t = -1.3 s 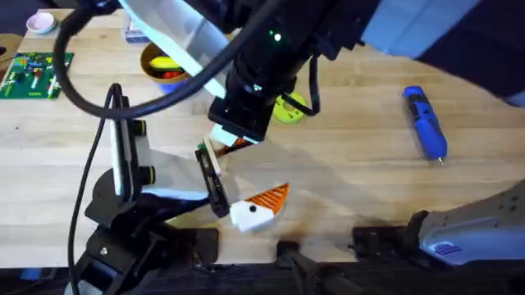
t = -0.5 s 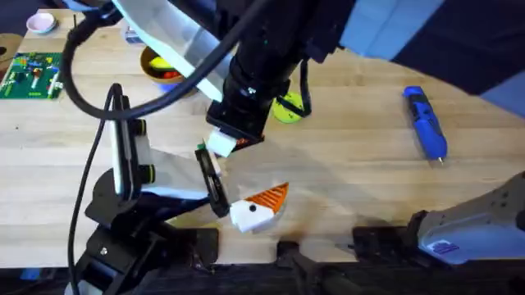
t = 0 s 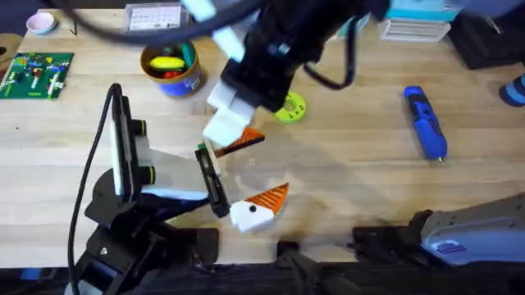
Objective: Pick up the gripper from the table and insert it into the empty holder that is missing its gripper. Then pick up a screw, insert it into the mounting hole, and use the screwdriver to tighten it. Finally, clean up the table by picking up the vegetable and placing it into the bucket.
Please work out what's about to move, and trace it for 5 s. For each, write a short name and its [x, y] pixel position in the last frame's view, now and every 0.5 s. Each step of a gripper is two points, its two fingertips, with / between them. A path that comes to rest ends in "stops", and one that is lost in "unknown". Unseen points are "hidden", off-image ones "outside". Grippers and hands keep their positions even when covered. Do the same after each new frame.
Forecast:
left gripper: [264, 137]/[288, 184] [266, 141]/[285, 178] [269, 146]/[282, 173] [271, 151]/[280, 167] [273, 154]/[277, 163] stops
right gripper: [216, 131]/[241, 79] [243, 97]/[270, 53] [271, 63]/[298, 26] [299, 29]/[326, 0] [367, 21]/[403, 0] [422, 24]/[465, 11] [421, 72]/[470, 69] [414, 95]/[458, 91] [407, 110]/[444, 103] [405, 113]/[439, 105] [403, 116]/[435, 107]

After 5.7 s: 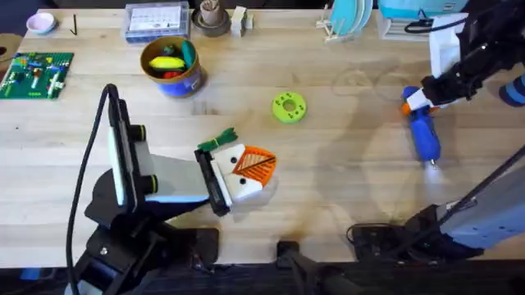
blue electric screwdriver: [422, 125] [434, 110] [458, 62] [463, 46] [407, 46] [336, 50] [264, 55] [241, 62] [230, 69] [221, 76] [221, 78]
right gripper: [404, 111]/[425, 109] [415, 95]/[437, 94] [451, 28]/[472, 27] [470, 5]/[491, 5] [408, 12]/[430, 5] [327, 28]/[349, 12] [246, 44]/[269, 19] [220, 57]/[242, 29] [209, 70]/[228, 39] [199, 81]/[217, 48] [199, 82]/[217, 50]

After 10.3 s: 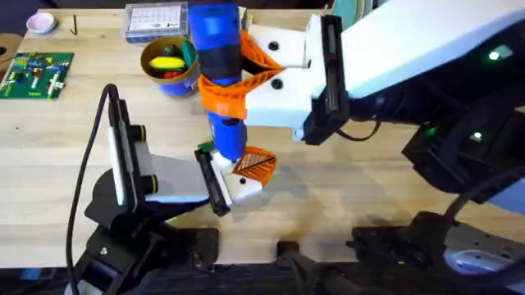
blue electric screwdriver: [221, 79] [219, 81] [220, 65] [256, 56] [302, 50] [335, 43] [319, 51] [315, 65] stops
small black screw: [234, 160] [234, 160] [234, 160] [234, 160] [234, 160] [234, 160] [233, 159] [233, 159] [231, 153] [223, 134] [231, 153]
left gripper: [275, 157]/[276, 159] [275, 157]/[276, 159] [275, 157]/[276, 159] [275, 157]/[276, 159] [275, 157]/[276, 159] [275, 156]/[276, 159] [274, 155]/[275, 158] [274, 154]/[275, 157] [271, 150]/[277, 163] [262, 133]/[287, 181] [272, 152]/[277, 161]
right gripper: [199, 83]/[217, 50] [197, 84]/[215, 53] [196, 73]/[215, 38] [235, 58]/[252, 30] [284, 43]/[298, 25] [320, 33]/[330, 21] [303, 50]/[313, 37] [296, 74]/[304, 52] [295, 69]/[311, 33] [314, 16]/[336, 0] [340, 27]/[378, 0]

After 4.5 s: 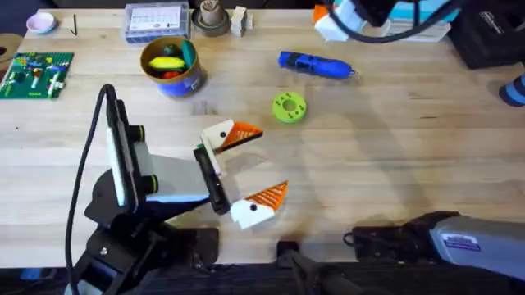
green toy vegetable bundle: [217, 141] [217, 141] [217, 141] [217, 141] [217, 141] [217, 141] [218, 142] [212, 116] [191, 60] [163, 55] [164, 65]
small black screw: [223, 134] [231, 153] [204, 134] hidden hidden hidden hidden hidden hidden hidden hidden
left gripper: [262, 133]/[287, 181] [272, 152]/[277, 161] [245, 130]/[271, 154] [209, 107]/[254, 138] [204, 112]/[245, 143] [210, 122]/[243, 157] [213, 131]/[235, 155] [211, 112]/[218, 120] [189, 57]/[196, 65] [159, 47]/[172, 59] [154, 31]/[190, 59]
right gripper: [314, 16]/[336, 0] [340, 27]/[378, 0] [342, 37]/[380, 1] [343, 43]/[381, 2] [344, 52]/[380, 7] [347, 59]/[382, 10] [352, 58]/[386, 8] [354, 58]/[387, 8] [354, 60]/[388, 9] stops

